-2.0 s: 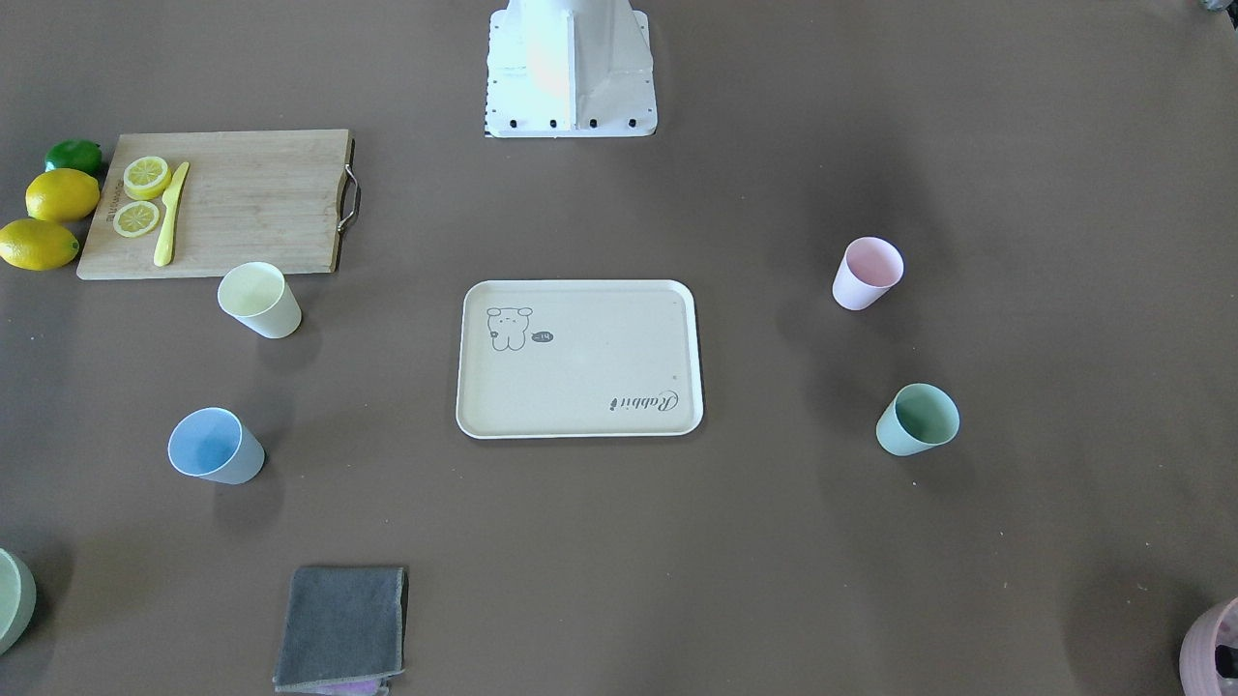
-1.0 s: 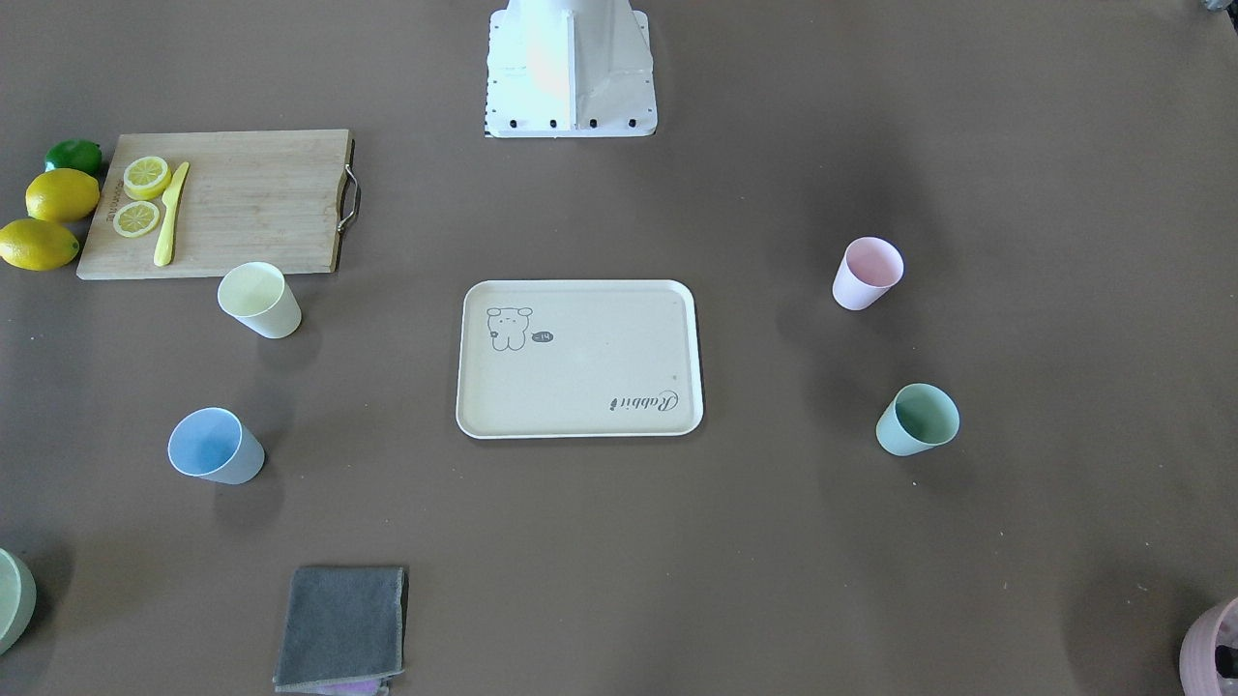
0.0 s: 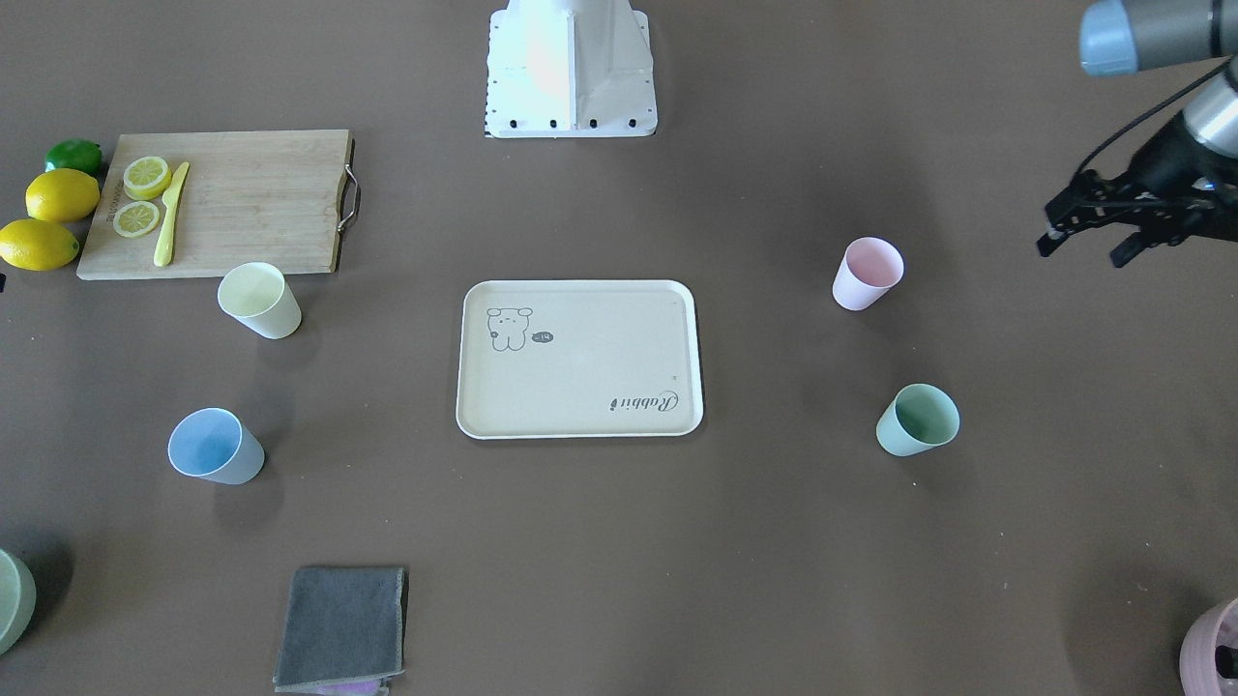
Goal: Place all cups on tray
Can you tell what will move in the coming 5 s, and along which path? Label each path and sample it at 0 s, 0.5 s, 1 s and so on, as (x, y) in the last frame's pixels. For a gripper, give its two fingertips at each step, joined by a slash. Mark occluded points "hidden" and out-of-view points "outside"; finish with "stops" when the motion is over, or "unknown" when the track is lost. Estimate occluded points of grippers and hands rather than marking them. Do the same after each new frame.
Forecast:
cream cup: (259, 300) (259, 300) (259, 300) (259, 300) (279, 297) (302, 294) (326, 292) (381, 300) (435, 307) (489, 315) (491, 314)
pink cup: (867, 273) (867, 273) (867, 273) (867, 273) (831, 273) (790, 274) (750, 275) (719, 284) (688, 292) (657, 301) (656, 301)
robot's left gripper: (1097, 254)/(1029, 245) (959, 255)/(896, 252) (940, 261)/(877, 259) (930, 261)/(871, 259) (903, 264)/(883, 264) (876, 265)/(874, 265) (774, 266)/(772, 266) (688, 275)/(687, 275) (678, 286)/(676, 286) (703, 294)/(673, 294) (866, 342)/(790, 335)
robot's right gripper: (11, 288)/outside (115, 276)/(38, 298) (182, 271)/(113, 290) (224, 299)/(158, 315) (246, 304)/(195, 316) (238, 303)/(235, 304) (303, 296)/(301, 296) (418, 298)/(417, 298) (461, 303)/(458, 303) (478, 308)/(431, 312) (342, 347)/(264, 355)

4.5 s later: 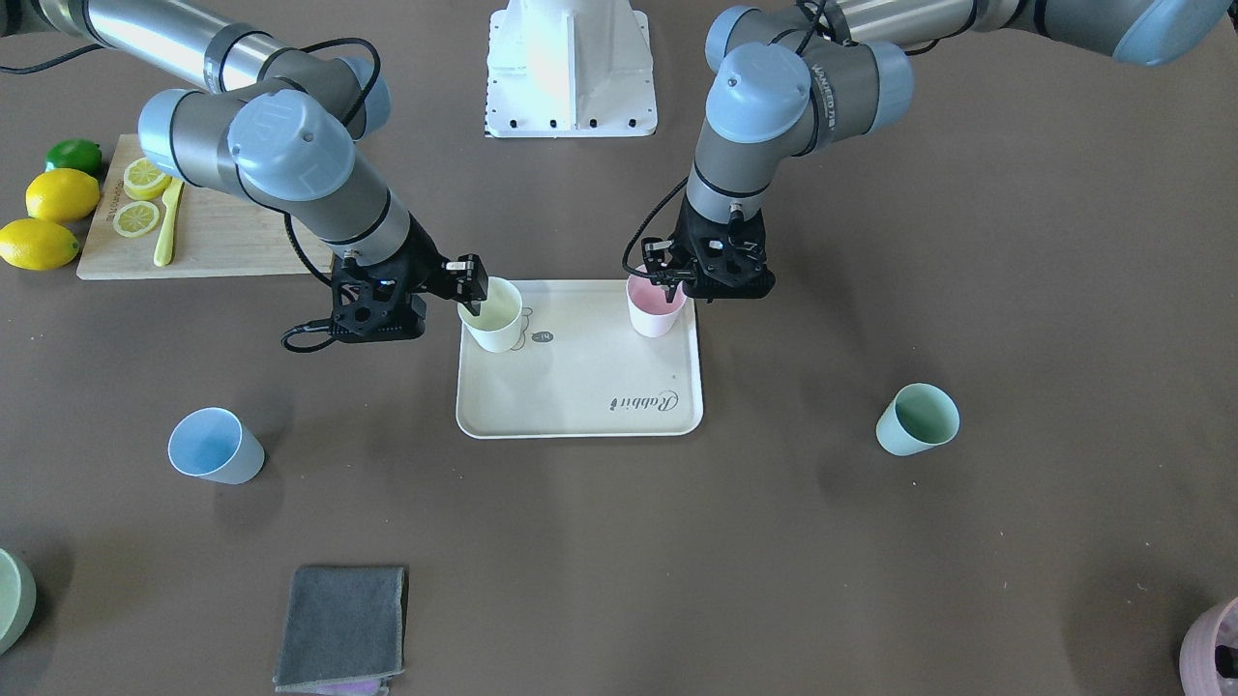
blue cup: (215, 447) (215, 447) (215, 447) (215, 446) (217, 440) (239, 431) (344, 409) (430, 386) (491, 364) (489, 368) (486, 372)
green cup: (917, 420) (917, 420) (917, 420) (917, 420) (917, 420) (901, 416) (819, 398) (733, 384) (652, 375) stops
robot's left gripper: (706, 295)/(675, 295) (875, 344)/(798, 337) (993, 387)/(912, 380) (1007, 402)/(927, 397) (1001, 424)/(930, 419) (950, 420)/(927, 417) (880, 403)/(878, 403) (743, 370)/(741, 369) (686, 374)/(684, 374) (687, 376)/(665, 374) (780, 366)/(707, 360)
robot's right gripper: (475, 308)/(427, 313) (332, 350)/(255, 358) (191, 412)/(108, 421) (175, 438)/(98, 443) (202, 436)/(136, 440) (200, 431)/(188, 432) (280, 416)/(278, 416) (430, 373)/(428, 373) (464, 359)/(462, 359) (477, 363)/(446, 364) (398, 377)/(323, 381)

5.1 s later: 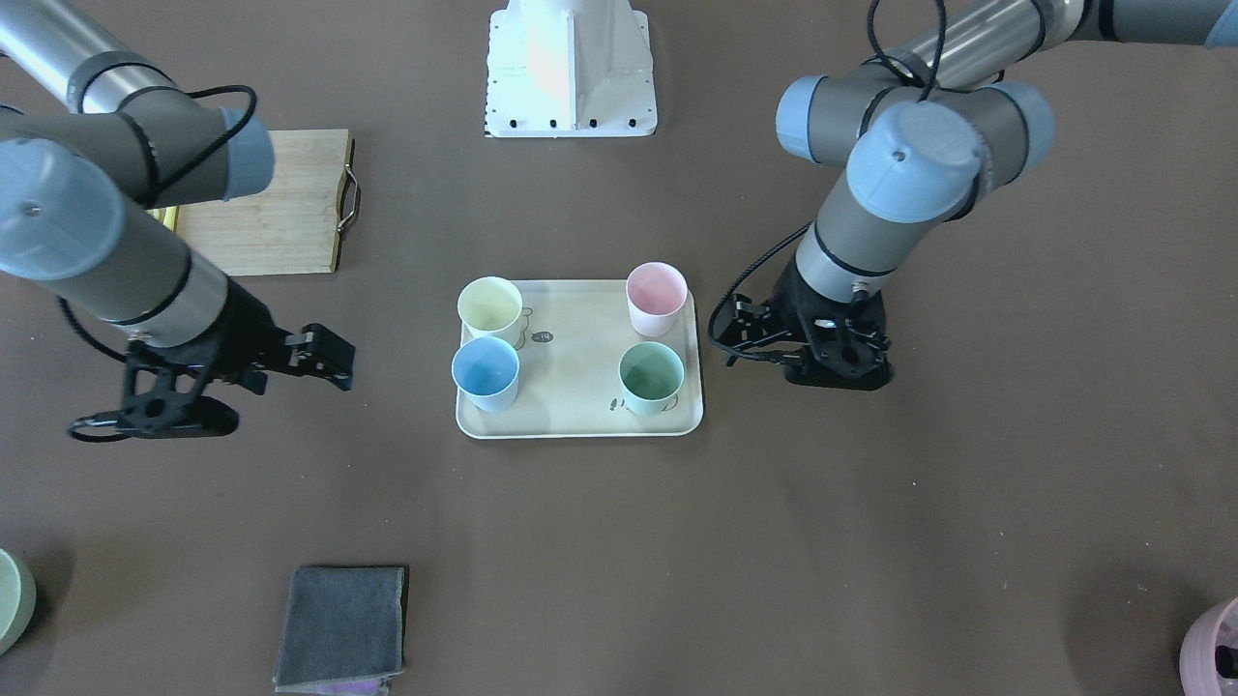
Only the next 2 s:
robot's left gripper: (809, 362)/(733, 356) (1067, 348)/(981, 333) outside/(1174, 290) outside/(1189, 255) outside/(1185, 248)
robot's right gripper: (358, 381)/(279, 386) (73, 375)/outside outside outside outside

